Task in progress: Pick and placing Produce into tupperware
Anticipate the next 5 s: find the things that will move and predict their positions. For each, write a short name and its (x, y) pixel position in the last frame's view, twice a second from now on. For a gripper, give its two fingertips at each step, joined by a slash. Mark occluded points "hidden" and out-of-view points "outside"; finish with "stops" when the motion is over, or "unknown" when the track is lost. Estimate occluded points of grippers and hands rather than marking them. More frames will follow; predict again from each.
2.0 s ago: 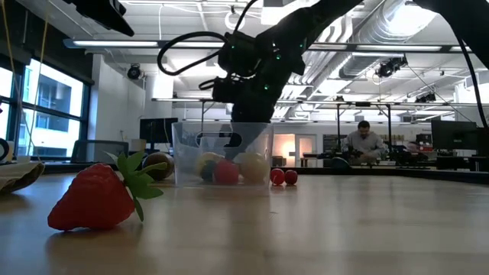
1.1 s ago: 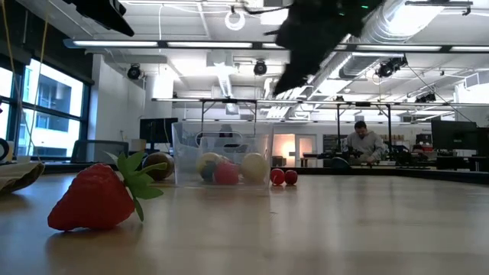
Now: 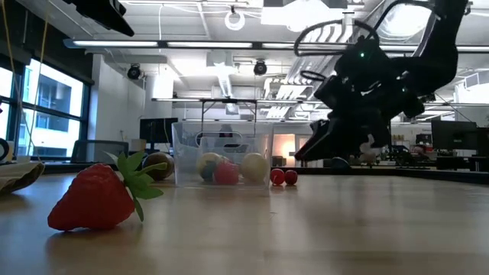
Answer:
dark red cherry: (291, 177) (291, 177) (291, 177) (290, 177) (289, 177) (291, 177) (298, 159) (282, 70) (256, 101) (245, 146) hidden
robot's right gripper: (302, 160)/(296, 159) (299, 182)/(291, 180) (291, 189)/(284, 188) (291, 191)/(286, 190) (290, 191)/(287, 191) (292, 192)/(290, 192) (300, 180)/(297, 180) (281, 80)/(280, 82) (249, 93)/(249, 96) (241, 153)/(241, 154) (243, 164)/(243, 166)

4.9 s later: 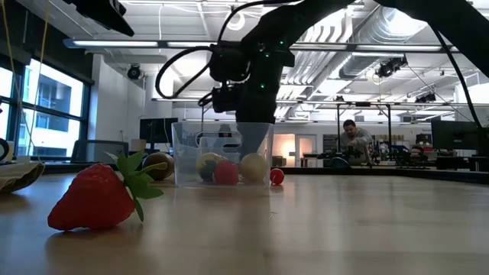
robot's right gripper: (243, 165)/(244, 166) (242, 163)/(242, 166) (243, 116)/(242, 122) (276, 71)/(275, 77) (310, 104)/(306, 109) (315, 129)/(309, 131) (292, 153)/(287, 155) (278, 168)/(276, 168) (275, 183)/(273, 183) stops

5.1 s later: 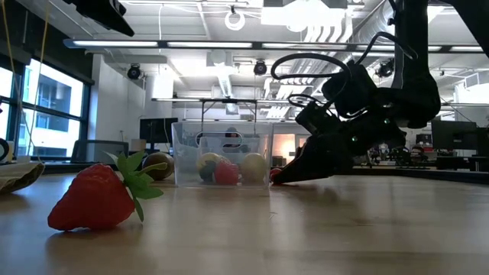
bright red cherry: (277, 176) (279, 146) (281, 115) (265, 82) (253, 109) (245, 131) (242, 148) (239, 165) (238, 176) stops
robot's right gripper: (274, 184)/(273, 184) (276, 180)/(273, 181) (293, 150)/(289, 152) (261, 85)/(261, 89) (251, 97)/(250, 101) (243, 141)/(243, 143) (245, 158)/(245, 161) (243, 156)/(243, 160) (242, 155)/(242, 161) (228, 101)/(229, 110) (240, 121)/(239, 127)

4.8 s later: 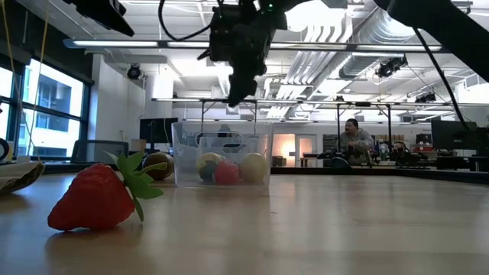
bright red cherry: (238, 176) (240, 177) (251, 177) (254, 178) (266, 179) stops
clear plastic container: (222, 155) (225, 155) (237, 156) (240, 156) (252, 156) stops
red toy strawberry: (222, 173) (225, 173) (235, 173) (238, 173) (248, 173) stops
yellow lemon: (210, 166) (212, 166) (224, 167) (227, 167) (241, 167) stops
pale yellow round fruit: (254, 167) (256, 167) (267, 167) (271, 167) (283, 168) stops
robot's right gripper: (231, 97)/(231, 105) (260, 145)/(259, 149) (278, 148)/(276, 151) (285, 140)/(281, 146) (290, 137)/(284, 143) (244, 88)/(242, 94) (236, 22)/(235, 29) (278, 3)/(278, 4) (339, 42)/(339, 43) (340, 47)/(340, 47) (341, 48)/(341, 48)

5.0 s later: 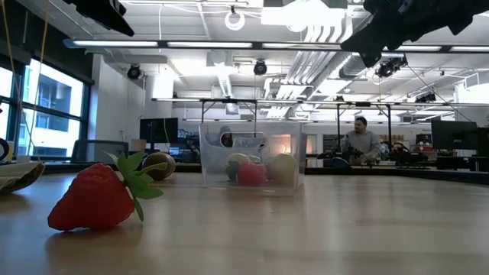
robot's left gripper: (132, 35)/(132, 35) (132, 35)/(132, 35) (139, 35)/(139, 35) (152, 64)/(152, 64) (162, 104)/(162, 104) (175, 122)/(175, 122) (170, 122)/(170, 122) (168, 129)/(168, 129) (161, 140)/(164, 140) (155, 144)/(174, 147) (149, 156)/(175, 160)

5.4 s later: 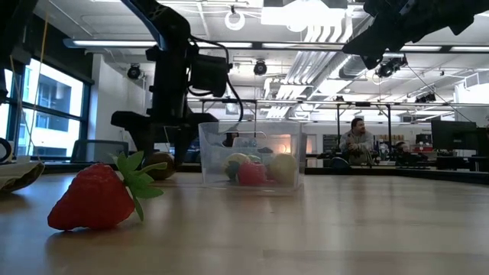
brown kiwi: (158, 166) (158, 166) (158, 166) (158, 166) (157, 165) (177, 132) (211, 88) (236, 91) (243, 128) (249, 143) (250, 144)
robot's left gripper: (148, 165)/(175, 167) (151, 169)/(176, 171) (150, 168)/(176, 171) (151, 168)/(173, 171) (149, 168)/(170, 171) (161, 146)/(182, 146) (209, 85)/(225, 77) (231, 100)/(246, 93) (244, 137)/(258, 133) (245, 143)/(261, 140) (245, 143)/(261, 140)

